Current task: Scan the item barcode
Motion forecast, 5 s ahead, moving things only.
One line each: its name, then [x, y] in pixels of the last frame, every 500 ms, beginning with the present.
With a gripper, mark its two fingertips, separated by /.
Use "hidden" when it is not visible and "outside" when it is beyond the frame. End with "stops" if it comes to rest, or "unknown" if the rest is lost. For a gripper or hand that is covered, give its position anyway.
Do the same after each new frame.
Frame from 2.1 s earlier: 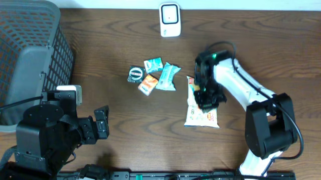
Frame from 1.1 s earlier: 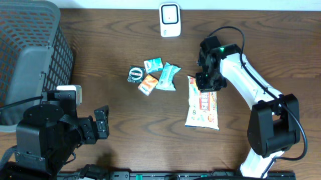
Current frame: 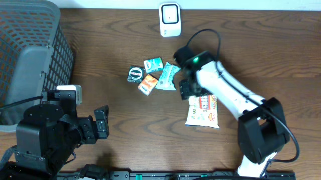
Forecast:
white snack bag with blue edges: [202, 102] [202, 102] [205, 100] [204, 88] [201, 78] [207, 92] [212, 93] [213, 94] [217, 95] [216, 92] [215, 88]
robot's right gripper: [187, 96]/[206, 93] [189, 108]/[208, 105] [201, 104]/[204, 104] [197, 87]/[197, 87] [200, 82]/[200, 82] [215, 90]/[219, 94] [227, 84]/[231, 86] [207, 83]/[207, 83] [217, 91]/[217, 91] [226, 100]/[227, 100] [216, 110]/[217, 110]

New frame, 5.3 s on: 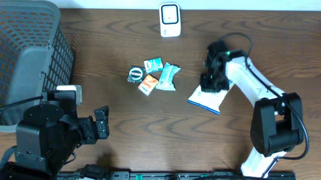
white snack bag with blue edges: [215, 86] [214, 87] [214, 89] [214, 89] [214, 89] [213, 88] [206, 84] [197, 83] stops
robot's right gripper: [206, 88]/[206, 88] [216, 77]/[218, 77] [223, 93]/[228, 93] [219, 84]/[243, 86] [219, 86]/[238, 94] [212, 82]/[226, 92] [210, 87]/[210, 87] [204, 76]/[204, 76] [210, 85]/[217, 89] [206, 86]/[222, 96] [197, 82]/[210, 94]

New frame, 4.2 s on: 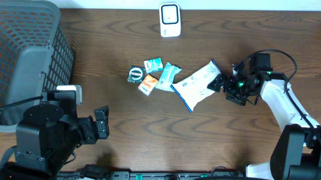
white snack bag with blue edges: [198, 85] [198, 85] [198, 84] [201, 75] [205, 66] [201, 56] [175, 55] [163, 65] [166, 62] [163, 50] [162, 53]
robot's right gripper: [209, 87]/[226, 97] [200, 86]/[215, 97] [192, 77]/[204, 88] [201, 84]/[201, 84] [212, 65]/[212, 65] [199, 61]/[199, 61] [168, 54]/[168, 54] [163, 75]/[163, 75] [167, 64]/[167, 64] [164, 52]/[164, 52] [163, 56]/[163, 56]

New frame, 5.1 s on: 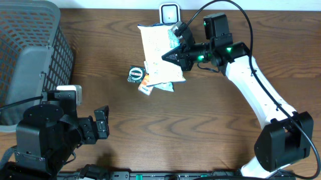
white snack bag with blue edges: [162, 54] [163, 54] [166, 54] [189, 63] [235, 79] [242, 81] [242, 81] [242, 81] [243, 80] [243, 75] [233, 75]
robot's right gripper: [163, 56]/[163, 56] [166, 56]/[166, 56] [168, 55]/[168, 55] [185, 57]/[185, 57] [223, 57]/[223, 57] [222, 64]/[236, 63] [252, 66]/[266, 74] [245, 77]/[258, 86] [244, 81]/[244, 81] [247, 70]/[247, 70] [233, 75]/[234, 75]

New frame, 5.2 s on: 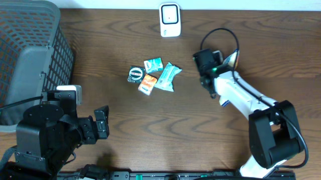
white snack bag with blue edges: [227, 78] [204, 82] [204, 82] [204, 81] [198, 55] [188, 21] [177, 14] [166, 8] [216, 23] [267, 39] [295, 57]
robot's right gripper: [219, 78]/[226, 76] [188, 79]/[201, 74] [205, 67]/[222, 67] [206, 82]/[210, 82] [201, 54]/[201, 54] [189, 6]/[189, 6] outside [169, 3]/[169, 3] [195, 6]/[195, 6] [277, 30]/[280, 30] [271, 41]/[293, 49]

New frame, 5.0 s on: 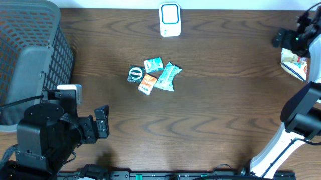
long teal packet: [168, 77] [168, 77] [168, 77] [168, 77] [168, 77] [168, 77] [168, 79] [169, 76] [170, 72] [172, 68] [171, 68]
robot's right gripper: [271, 41]/[293, 49] [209, 47]/[225, 53] [174, 70]/[193, 68] [171, 77]/[191, 75] [168, 76]/[184, 79] [165, 74]/[175, 78] [169, 78]/[169, 78] [174, 72]/[174, 72] [173, 61]/[173, 61] [171, 68]/[171, 68] [170, 66]/[170, 66]

